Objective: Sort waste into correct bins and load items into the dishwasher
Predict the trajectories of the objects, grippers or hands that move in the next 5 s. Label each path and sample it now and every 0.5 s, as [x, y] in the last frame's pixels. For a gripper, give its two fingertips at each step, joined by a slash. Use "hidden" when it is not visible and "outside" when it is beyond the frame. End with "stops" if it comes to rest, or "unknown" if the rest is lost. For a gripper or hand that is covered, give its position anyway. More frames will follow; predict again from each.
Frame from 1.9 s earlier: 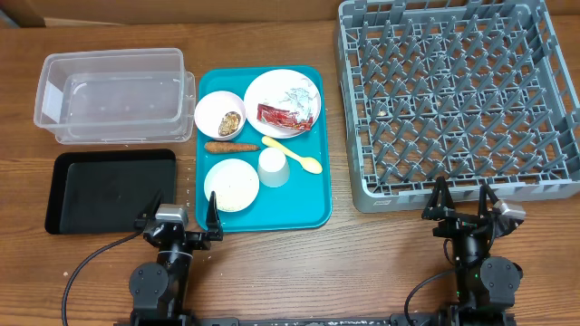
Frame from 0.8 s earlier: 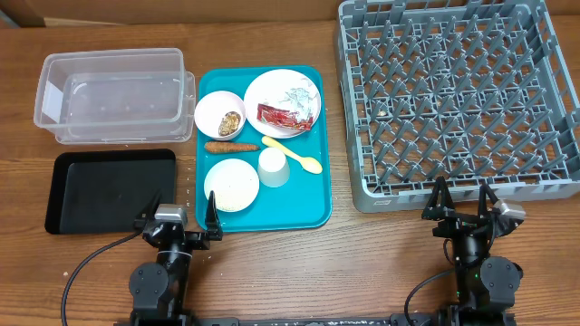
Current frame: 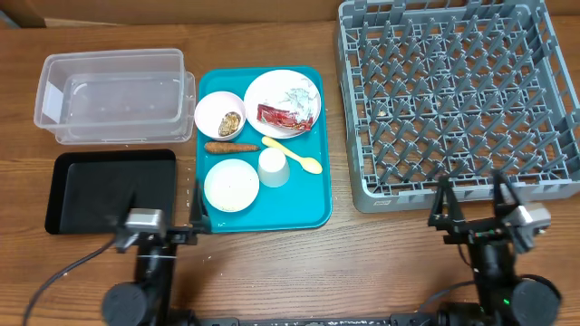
red foil wrapper: [285, 117] [285, 117] [285, 117] [285, 117] [284, 115] [283, 110] [282, 105] [211, 77] [149, 84] [155, 100] [158, 99]
crumpled white napkin: [289, 97] [289, 97] [289, 97] [289, 97] [287, 96] [281, 95] [275, 94] [199, 71] [129, 85] [124, 105] [125, 102]
robot's left gripper: [142, 177]/[198, 180] [132, 95]/[194, 102] [221, 27]/[270, 35] [263, 81]/[293, 86] [269, 87]/[305, 103] [275, 100]/[297, 118] [284, 103]/[284, 103] [212, 47]/[212, 47] [99, 77]/[99, 77] [86, 94]/[129, 79] [113, 28]/[164, 21]
robot's right gripper: [440, 174]/[493, 167] [461, 124]/[525, 118] [443, 105]/[496, 109] [436, 123]/[487, 129] [434, 125]/[484, 131] stops

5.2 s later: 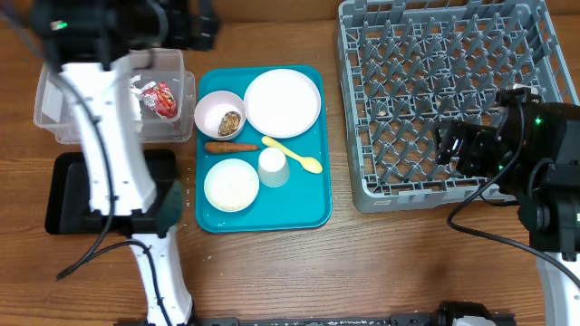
white cup: [273, 168] [273, 168] [273, 168] [273, 168] [273, 168] [276, 168] [287, 157] [305, 139] [312, 131] [305, 131] [297, 145]
robot's left gripper: [171, 25]/[221, 27] [226, 96]/[269, 100] [257, 143]/[292, 159] [259, 154]/[287, 165] [260, 155]/[287, 164] [261, 160]/[285, 168] [270, 141]/[294, 146] [285, 129]/[300, 126] [297, 121]/[308, 118] [290, 124]/[303, 123] [270, 128]/[289, 129]
robot's right gripper: [432, 128]/[482, 134] [432, 128]/[481, 134] [426, 131]/[474, 138] [423, 133]/[470, 141] [423, 132]/[470, 141] [423, 132]/[470, 140] [412, 125]/[455, 131] [381, 112]/[403, 114] [335, 124]/[351, 122] [323, 128]/[335, 126] [319, 131]/[328, 129]

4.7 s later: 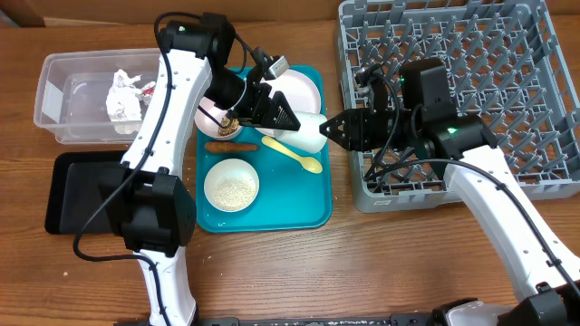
white cup: [302, 131] [294, 153] [288, 172] [284, 174] [274, 177] [270, 178] [270, 178] [272, 178] [278, 179] [321, 164] [401, 140]
robot's left gripper: [282, 125]/[298, 125] [259, 132]/[280, 135] [272, 169]/[292, 172] [262, 161]/[291, 168] [260, 160]/[284, 166] [255, 119]/[286, 125] [178, 57]/[222, 52] [155, 68]/[203, 60] stops
robot's right gripper: [320, 130]/[329, 128] [323, 133]/[333, 132] [327, 133]/[337, 132] [327, 134]/[337, 133] [326, 135]/[339, 134] [326, 132]/[345, 132] [282, 150]/[307, 146] [261, 170]/[288, 163] [266, 175]/[289, 170] [294, 146]/[321, 143] [402, 125]/[432, 131]

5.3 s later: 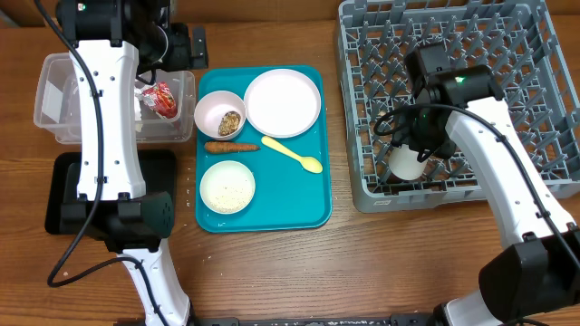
white cup: [408, 161] [409, 165] [409, 166] [407, 165] [404, 166] [397, 155] [390, 146] [389, 156] [384, 160] stops
robot's left gripper: [159, 66]/[208, 59] [161, 65]/[209, 59] [161, 65]/[209, 59] [161, 64]/[209, 58] [160, 63]/[208, 57] [158, 63]/[207, 57] [158, 62]/[207, 56] [158, 62]/[206, 56] [158, 62]/[206, 56] [152, 64]/[201, 57] [160, 82]/[208, 79]
robot's right gripper: [403, 143]/[431, 149] [406, 144]/[434, 152] [404, 140]/[431, 147] [407, 141]/[435, 148] [396, 145]/[424, 148] [391, 141]/[420, 143] [386, 115]/[415, 119] [385, 131]/[413, 135] [378, 115]/[415, 121] [316, 109]/[349, 110] [289, 128]/[320, 128]

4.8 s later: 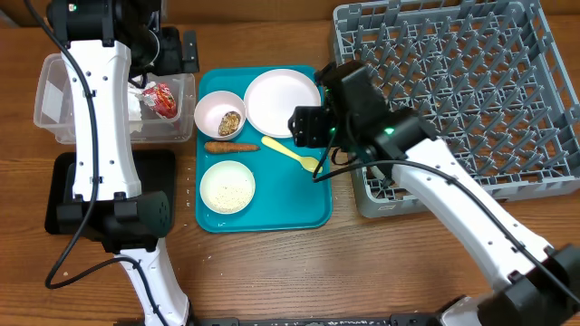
white bowl: [227, 187] [227, 187] [227, 187] [227, 187] [227, 183] [224, 159] [186, 145] [140, 156] [125, 164] [116, 162] [111, 156]
white rice: [229, 193] [229, 193] [229, 193] [229, 193] [228, 188] [224, 165] [184, 152] [134, 166] [118, 191] [113, 200] [115, 199]
robot's left gripper: [149, 72]/[198, 65] [225, 133]/[269, 135] [246, 174]/[286, 178] [250, 188]/[275, 189] [253, 192]/[267, 193] [255, 193]/[256, 193] [219, 142]/[219, 142] [146, 147]/[147, 147] [126, 160]/[126, 160] [120, 154]/[120, 154] [109, 146]/[109, 146]
robot's right gripper: [290, 126]/[321, 125] [353, 106]/[386, 115] [394, 101]/[427, 113] [396, 102]/[429, 114] [397, 103]/[430, 115] [397, 104]/[431, 116] [397, 104]/[431, 117] [397, 106]/[431, 118] [397, 107]/[431, 119] [397, 108]/[431, 120] [398, 111]/[432, 123]

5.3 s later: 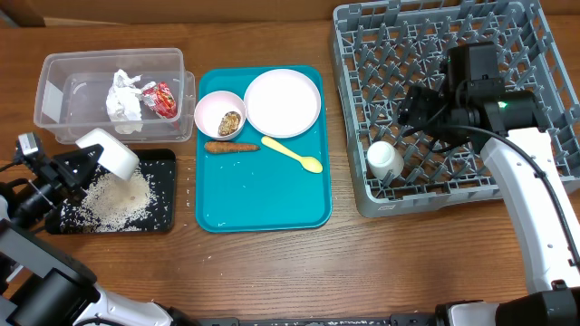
white bowl: [108, 153] [121, 146] [145, 138] [235, 130] [259, 165] [260, 172] [260, 172] [264, 167] [281, 143] [295, 123] hidden
robot's left gripper: [101, 146]/[101, 146] [96, 141]/[96, 141] [143, 127]/[142, 126] [254, 131]/[254, 131] [276, 174]/[284, 175] [255, 138]/[297, 139] [141, 88]/[180, 65] [136, 89]/[175, 66] [135, 90]/[174, 66] [135, 90]/[174, 66] [146, 85]/[186, 63]
robot's right gripper: [399, 111]/[433, 123] [399, 112]/[433, 125] [399, 112]/[433, 125] [399, 113]/[433, 125] [399, 113]/[433, 125] [360, 101]/[395, 108] [289, 139]/[317, 139] [281, 169]/[300, 168] [289, 169]/[289, 169] [358, 79]/[358, 79] [430, 11]/[430, 11]

